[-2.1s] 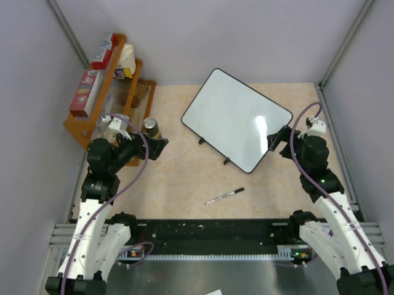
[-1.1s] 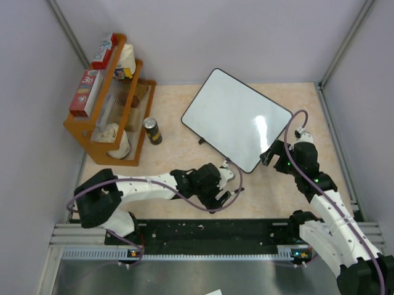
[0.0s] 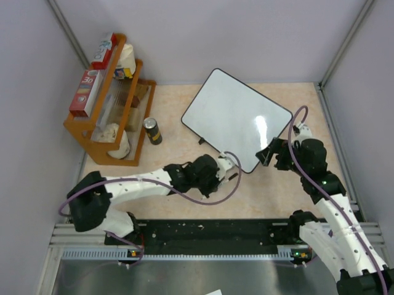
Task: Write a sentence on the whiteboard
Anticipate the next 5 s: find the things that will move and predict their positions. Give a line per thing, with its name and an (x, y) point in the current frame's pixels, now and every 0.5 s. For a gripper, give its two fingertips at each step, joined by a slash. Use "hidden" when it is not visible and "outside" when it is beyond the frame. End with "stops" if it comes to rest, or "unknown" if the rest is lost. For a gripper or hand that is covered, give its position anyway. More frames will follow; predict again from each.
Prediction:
white marker with black cap: (220, 186) (217, 156) (217, 152) (219, 152) (220, 150) (220, 152) (220, 152) (221, 153) (229, 149) (252, 139) (264, 140)
robot's left gripper: (216, 189)/(216, 189) (209, 160)/(209, 160) (214, 157)/(214, 157) (214, 152)/(220, 162) (219, 160)/(219, 160) (217, 163)/(217, 163) (218, 163)/(218, 164) (218, 164)/(219, 164) (210, 160)/(217, 171) (207, 164)/(218, 169) (218, 158)/(228, 162)
robot's right gripper: (257, 154)/(275, 156) (231, 154)/(240, 147) (216, 149)/(220, 146) (219, 146)/(219, 146) (217, 149)/(224, 144) (220, 154)/(223, 148) (218, 153)/(219, 151) (218, 153)/(218, 152) (227, 145)/(227, 145) (251, 137)/(252, 137) (263, 137)/(264, 137)

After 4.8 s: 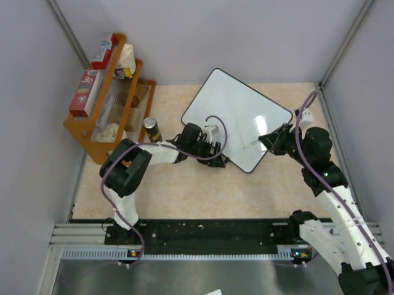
black-framed whiteboard: (236, 120) (237, 119) (237, 121) (237, 122) (237, 121) (237, 122) (233, 125) (233, 135) stops
white marker with black cap: (262, 140) (267, 140) (273, 138) (273, 140) (273, 140) (272, 140) (271, 141) (270, 142) (271, 142) (271, 142) (268, 141)
robot's left gripper: (215, 161)/(225, 165) (228, 159)/(237, 164) (253, 167)/(261, 173) (224, 166)/(237, 170) (211, 158)/(222, 159) (216, 155)/(218, 155) (214, 162)/(216, 162) (215, 175)/(218, 175) (205, 187)/(224, 194) (193, 148)/(212, 152) (179, 123)/(195, 122)
robot's right gripper: (261, 137)/(262, 137) (265, 137)/(266, 137) (269, 137)/(270, 137) (271, 136)/(273, 136) (271, 136)/(272, 136) (270, 136)/(271, 136) (269, 139)/(270, 139) (268, 140)/(269, 140) (269, 140)/(271, 140) (269, 140)/(270, 140) (265, 139)/(266, 139)

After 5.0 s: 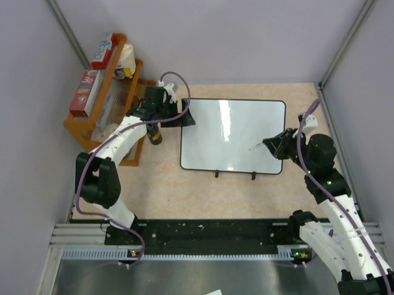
black-framed whiteboard: (233, 136) (233, 136) (235, 137) (242, 137) (244, 137) (248, 138) (246, 138) (244, 139) stops
robot's left gripper: (178, 124)/(194, 122) (181, 129)/(195, 128) (189, 131)/(195, 131) (199, 134)/(199, 134) (200, 134)/(200, 134) (204, 137)/(204, 137) (202, 143)/(202, 143) (200, 143)/(200, 143) (194, 144)/(198, 147) (186, 132)/(197, 139) (168, 126)/(184, 132)

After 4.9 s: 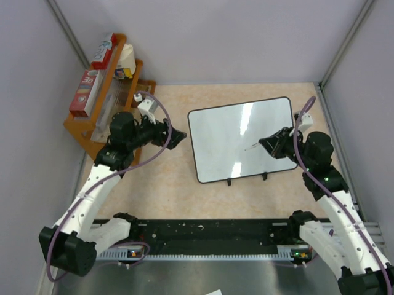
white marker with black cap: (263, 142) (258, 140) (261, 141) (261, 145) (258, 145) (255, 143) (255, 143) (255, 143) (252, 140) (247, 137) (246, 136)
robot's left gripper: (169, 126)/(185, 133) (165, 128)/(182, 132) (170, 137)/(184, 142) (171, 142)/(185, 147) (172, 143)/(186, 148) (172, 143)/(187, 146) (175, 144)/(189, 145) (175, 144)/(189, 145) (176, 139)/(190, 141) (175, 140)/(190, 141) (173, 136)/(189, 135)
robot's right gripper: (261, 139)/(262, 139) (256, 138)/(257, 138) (259, 139)/(260, 139) (259, 142)/(260, 142) (256, 143)/(257, 143) (253, 141)/(254, 140) (254, 141)/(255, 141) (254, 141)/(255, 141) (248, 135)/(249, 135) (244, 136)/(245, 135) (244, 136)/(245, 135)

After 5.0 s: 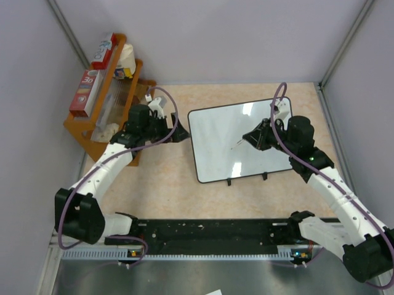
white marker with black cap: (246, 136) (247, 136) (248, 136) (248, 136) (246, 133) (238, 125) (231, 118) (226, 114) (224, 113) (223, 112) (223, 117)
robot's left gripper: (173, 135)/(189, 135) (176, 127)/(189, 126) (188, 120)/(196, 120) (194, 119)/(196, 120) (195, 121)/(195, 121) (194, 123)/(194, 123) (195, 124)/(195, 124) (195, 124)/(195, 124) stops
robot's right gripper: (244, 136)/(245, 135) (245, 135)/(246, 135) (246, 135)/(247, 135) (246, 135)/(248, 135) (246, 134)/(247, 133) (236, 126)/(237, 126) (224, 117)/(225, 116) (220, 114)/(221, 113) (217, 109)/(219, 109) (216, 110)/(217, 110) (218, 117)/(219, 117)

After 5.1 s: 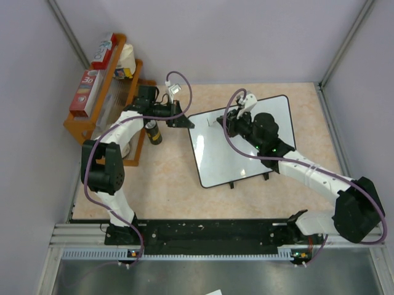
white marker with black cap: (223, 118) (224, 120) (225, 118) (224, 116) (223, 115) (224, 114) (226, 113) (226, 112) (226, 109) (226, 112) (227, 115)
robot's right gripper: (218, 118)/(219, 117) (219, 122)/(220, 121) (220, 115)/(221, 114) (217, 115)/(218, 115) (217, 115)/(218, 115) (219, 114)/(220, 114) (220, 114)/(221, 113) (222, 112)/(223, 112) (221, 108)/(222, 108) (220, 111)/(221, 110) (222, 116)/(223, 115)

